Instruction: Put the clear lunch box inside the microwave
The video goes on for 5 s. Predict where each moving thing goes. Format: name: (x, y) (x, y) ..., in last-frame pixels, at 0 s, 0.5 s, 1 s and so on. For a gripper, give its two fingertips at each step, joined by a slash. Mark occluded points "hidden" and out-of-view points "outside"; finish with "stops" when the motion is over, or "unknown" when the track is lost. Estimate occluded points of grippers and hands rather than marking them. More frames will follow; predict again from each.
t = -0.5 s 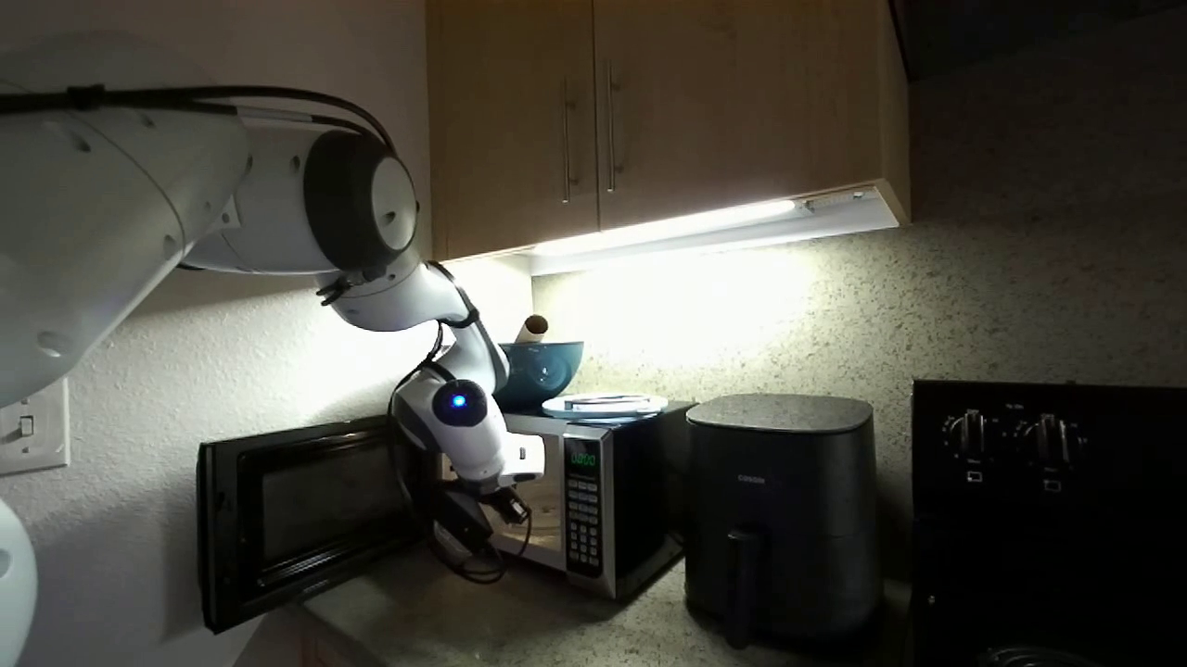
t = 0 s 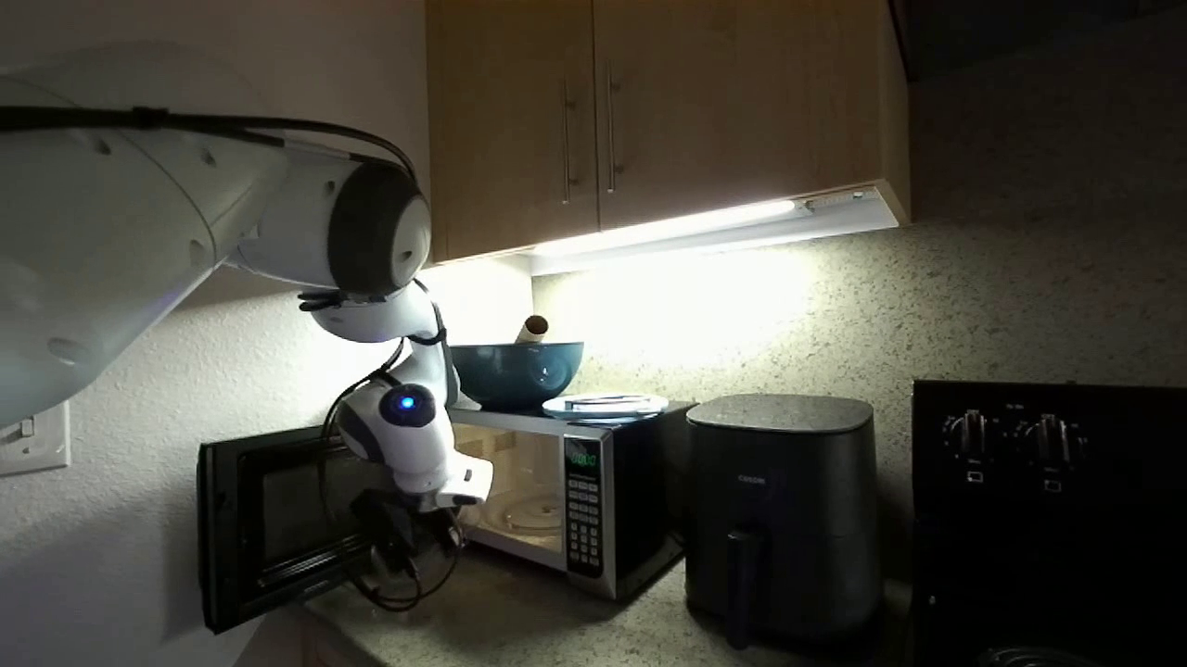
gripper: (451, 551)/(449, 548) (450, 524)/(448, 521) (442, 525)/(441, 522) (439, 508)/(438, 505) (433, 534)/(432, 531) (488, 537)/(486, 534) (478, 506)/(477, 504) (516, 480)/(514, 477) stops

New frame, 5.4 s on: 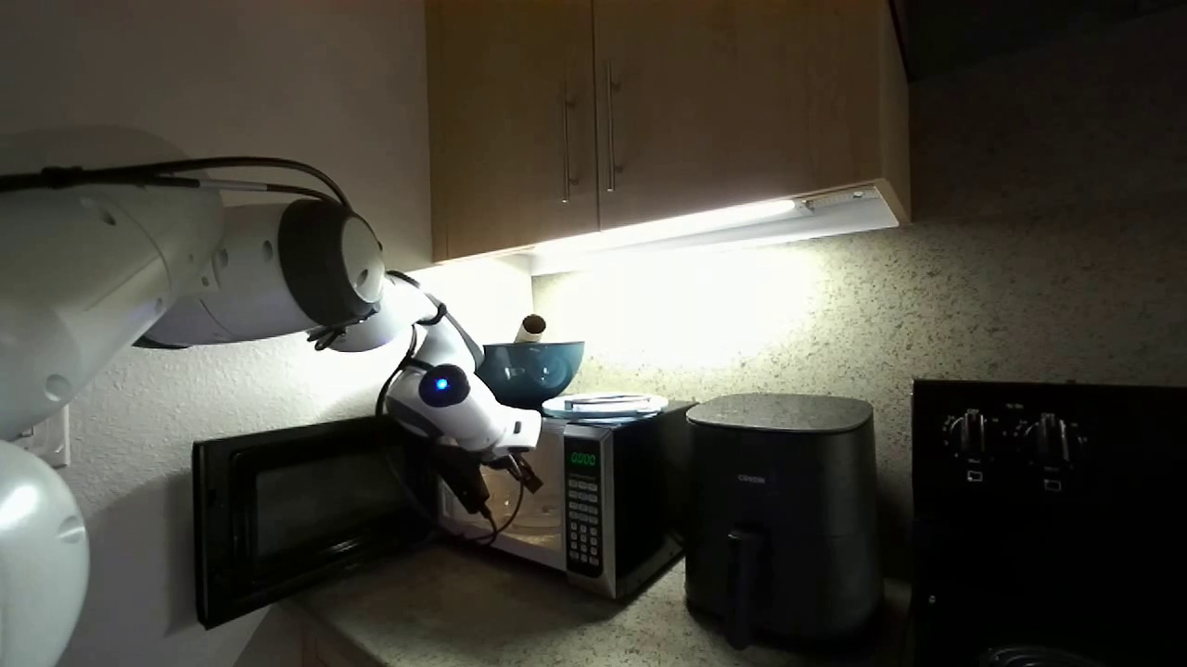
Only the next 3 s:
gripper: (534, 485)/(515, 464) (536, 492)/(510, 465) (535, 527)/(511, 497) (539, 497)/(513, 469) (537, 496)/(512, 469) (548, 499)/(519, 470) (555, 473)/(524, 437)

